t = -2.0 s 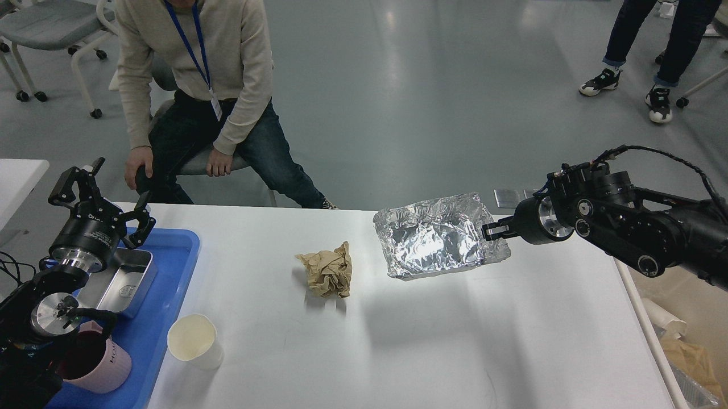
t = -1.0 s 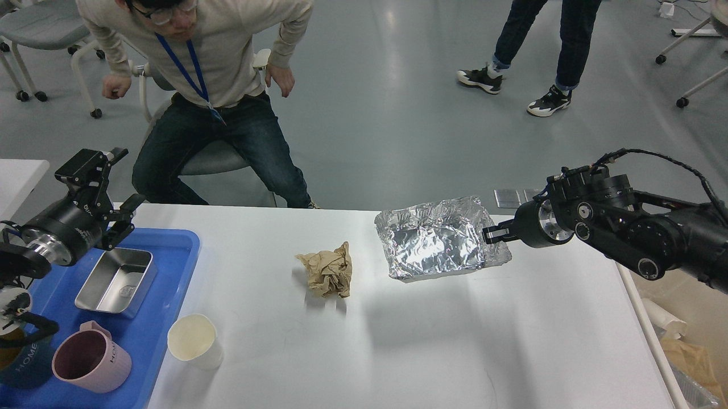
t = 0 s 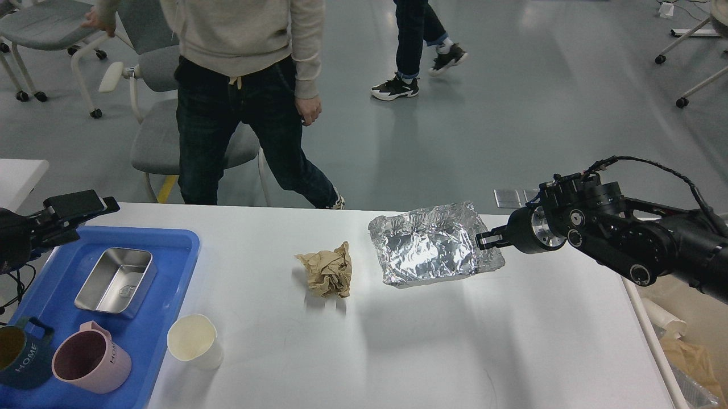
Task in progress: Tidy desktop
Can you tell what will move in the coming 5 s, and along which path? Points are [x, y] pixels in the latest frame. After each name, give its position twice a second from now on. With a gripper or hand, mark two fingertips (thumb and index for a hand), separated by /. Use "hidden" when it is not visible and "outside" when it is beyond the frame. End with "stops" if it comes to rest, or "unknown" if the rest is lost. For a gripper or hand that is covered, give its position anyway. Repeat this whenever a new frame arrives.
aluminum foil tray: [433, 244] [430, 244] [428, 247] [425, 247] [425, 247] [426, 247] [427, 244] [416, 252] [394, 257] [375, 242] [369, 250]
white paper cup: [196, 342] [196, 342] [196, 342] [196, 342] [195, 345] [197, 348] [199, 321] [197, 245] [219, 188] [281, 190] [326, 209]
grey wheeled chair: [193, 105] [193, 105] [196, 101] [163, 105] [106, 109] [46, 106] [23, 101] stops
hand on the left: [100, 27]/[84, 26] outside outside outside outside outside outside outside [198, 29]/[191, 36] [209, 65]/[200, 69] [221, 63]/[219, 71]
hand on the right: [300, 116]/[307, 125] [299, 114]/[307, 119] [244, 67]/[253, 76] [208, 63]/[217, 69] [148, 71]/[156, 78] [224, 37]/[234, 47] outside [270, 7]/[276, 13] [276, 8]/[281, 14] [294, 10]/[300, 18] [338, 51]/[341, 59]
robot's left gripper: [127, 203]/[89, 228] [168, 265]/[131, 287] [172, 320]/[133, 337] [186, 338]/[151, 352] [178, 351]/[158, 360] [177, 357]/[177, 357] [181, 329]/[181, 329] [176, 236]/[176, 236] [209, 182]/[209, 182] [269, 194]/[269, 194] [310, 218]/[310, 218]
robot's right gripper: [474, 241]/[474, 241] [470, 240]/[470, 240] [467, 242]/[467, 242] [464, 243]/[464, 243] [465, 243]/[465, 243] [466, 242]/[466, 242] [466, 245]/[466, 245] [456, 258]/[456, 258] [429, 252]/[429, 252] [417, 238]/[417, 238] [411, 242]/[411, 242]

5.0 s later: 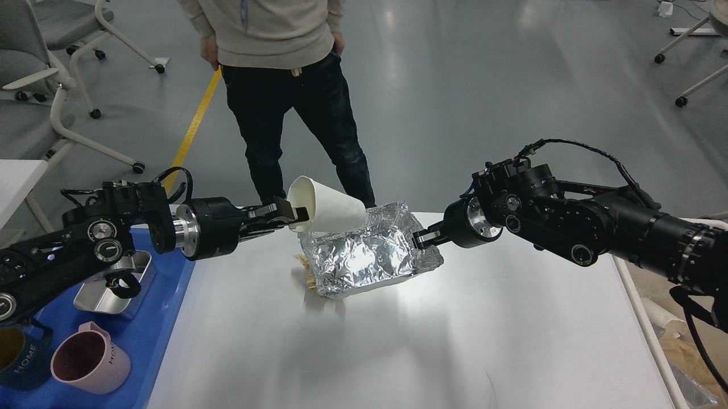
aluminum foil tray: [369, 250] [371, 250] [371, 249] [371, 248] [372, 247] [379, 244] [405, 236] [415, 230] [419, 230] [423, 229] [425, 229]
white paper cup: [325, 208] [343, 228] [363, 232] [374, 233] [381, 241] [389, 240] [412, 229] [422, 222] [426, 222] [430, 221] [432, 223]
hand on the left: [217, 61]/[215, 69] [291, 101]/[284, 104] [328, 140]/[322, 145] [368, 140]/[359, 146] [432, 123]/[420, 132] [465, 105]/[453, 112] [445, 79]/[436, 82] [418, 55]/[410, 53] [413, 71]/[405, 70] [408, 87]/[400, 88] [359, 92]/[352, 93]
hand on the right: [334, 48]/[338, 56] [402, 118]/[408, 126] [432, 120]/[438, 127] [485, 135]/[491, 143] [556, 151]/[562, 160] [578, 164]/[586, 172] [542, 117]/[547, 126] [535, 101]/[540, 110] [527, 114]/[533, 125] [519, 128]/[526, 139] [481, 122]/[486, 132]
robot's left gripper: [309, 216]/[309, 216] [325, 232]/[325, 232] [347, 237]/[345, 238] [367, 217]/[341, 230] [376, 196]/[350, 213] [343, 157]/[319, 179] [256, 161]/[231, 181] [238, 233]/[210, 251] [242, 259]/[214, 277] [230, 254]/[202, 270] [190, 228]/[162, 238]
robot's right gripper: [411, 242]/[411, 242] [412, 241]/[412, 241] [411, 239]/[411, 239] [412, 239]/[412, 239] [412, 239]/[412, 239] [421, 236]/[421, 236] [449, 232]/[449, 232] [456, 237]/[456, 237] [457, 237]/[457, 237] [462, 236]/[462, 236] [465, 238]/[465, 238]

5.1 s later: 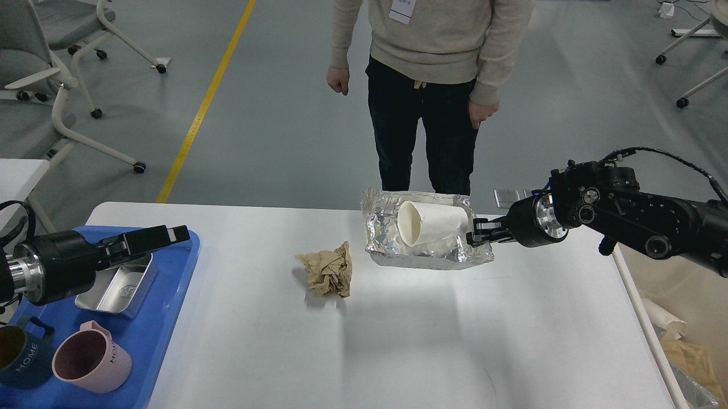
aluminum foil tray: [425, 229] [424, 233] [431, 232] [437, 232] stops
white paper cup: [432, 224] [431, 228] [437, 226] [442, 226] [447, 226] [444, 226] [444, 223] [445, 224] [447, 222] [441, 227] [443, 227]
crumpled brown paper: [326, 270] [326, 270] [326, 270] [326, 270] [326, 270] [326, 270] [326, 269] [331, 267] [319, 244] [270, 218] [250, 154]
hand on the left: [346, 92]/[339, 92] [347, 93]/[340, 93] [359, 98]/[352, 99] [370, 107]/[362, 108] [384, 113]/[376, 115] [416, 121]/[407, 127] [415, 114]/[407, 119] [395, 98]/[387, 102] [340, 73]/[334, 83] [314, 70]/[307, 82] [308, 83]/[304, 92]
hand on the right: [471, 119]/[475, 128] [460, 118]/[465, 130] [471, 122]/[476, 133] [485, 120]/[491, 131] [498, 125]/[503, 134] [519, 123]/[524, 132] [523, 133]/[530, 142] [504, 145]/[510, 158] [419, 112]/[424, 123] [392, 104]/[398, 116] [382, 116]/[388, 129]
robot's left gripper: [189, 229]/[160, 240] [215, 237]/[188, 249] [265, 248]/[239, 262] [304, 260]/[280, 275] [316, 271]/[291, 286] [334, 278]/[310, 294] [329, 282]/[321, 288] [335, 283]/[335, 283] [321, 262]/[321, 262] [260, 232]/[260, 232] [241, 174]/[241, 174]
robot's right gripper: [464, 238]/[464, 238] [464, 241]/[464, 241] [470, 241]/[470, 241] [474, 241]/[474, 241] stops

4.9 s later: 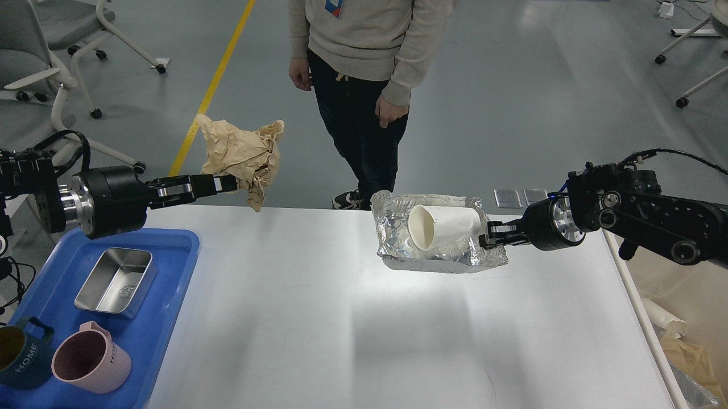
aluminum foil tray: [437, 232] [436, 233] [431, 234] [430, 236] [430, 236] [432, 237] [442, 237] [489, 215] [589, 201] [651, 222] [680, 251]
white paper cup: [442, 227] [441, 228] [436, 230] [434, 232] [435, 231] [441, 231] [454, 232] [503, 209] [611, 202] [675, 225] [700, 247]
crumpled brown paper: [241, 157] [294, 159] [362, 175] [396, 189] [391, 204] [394, 228] [405, 227] [457, 197] [565, 177] [629, 193] [660, 216]
hand on the left: [309, 83]/[305, 91] [290, 82]/[285, 92] [254, 79]/[250, 89] [216, 65]/[210, 75] [207, 76]/[201, 84] [199, 93]/[195, 103] [206, 84]/[203, 94] [208, 86]/[205, 94] stops
hand on the right: [378, 115]/[383, 128] [371, 116]/[378, 128] [335, 110]/[342, 121] [285, 101]/[293, 112] [282, 89]/[291, 100] [297, 82]/[309, 92] [299, 85]/[310, 96] [299, 85]/[313, 97] [304, 83]/[317, 95] [311, 79]/[322, 90] [313, 76]/[325, 88]
robot's left gripper: [235, 180]/[235, 180] [313, 187]/[313, 187] [362, 202]/[362, 202] [388, 205]/[386, 205] [380, 217]/[355, 220] [379, 207]/[347, 212] [316, 129]/[290, 149] [177, 56]/[199, 107] [104, 107]/[149, 146] [123, 174]/[165, 205] [117, 168]/[164, 196]
robot's right gripper: [476, 240]/[476, 240] [474, 241]/[474, 241] [467, 240]/[467, 240] [467, 241]/[467, 241] [468, 240]/[468, 240] [470, 240]/[470, 240] [483, 242]/[483, 242] [529, 230]/[529, 230] [620, 224]/[620, 224] [701, 262]/[701, 262] [723, 289]/[725, 291]

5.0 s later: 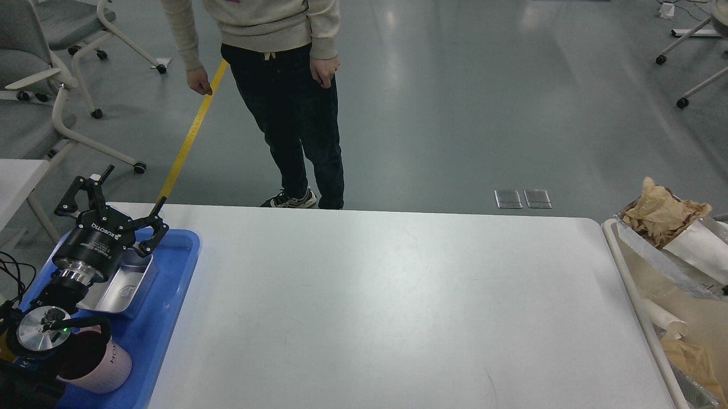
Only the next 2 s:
aluminum foil tray: [680, 248] [673, 309] [649, 296] stops
crumpled brown paper: [661, 212] [646, 272] hidden hidden hidden
hand on the right: [313, 76]/[325, 87] [308, 78]/[321, 90] [308, 83]/[321, 94] [309, 87]/[321, 98] [309, 91]/[321, 103]
robot's left gripper: [117, 167]/[164, 195] [117, 179]/[163, 206] [118, 184]/[164, 210] [120, 197]/[166, 222] [111, 201]/[158, 224]
robot's right gripper: [724, 289]/[724, 289] outside [724, 236]/outside [601, 167]/[572, 203] [595, 139]/[547, 165]

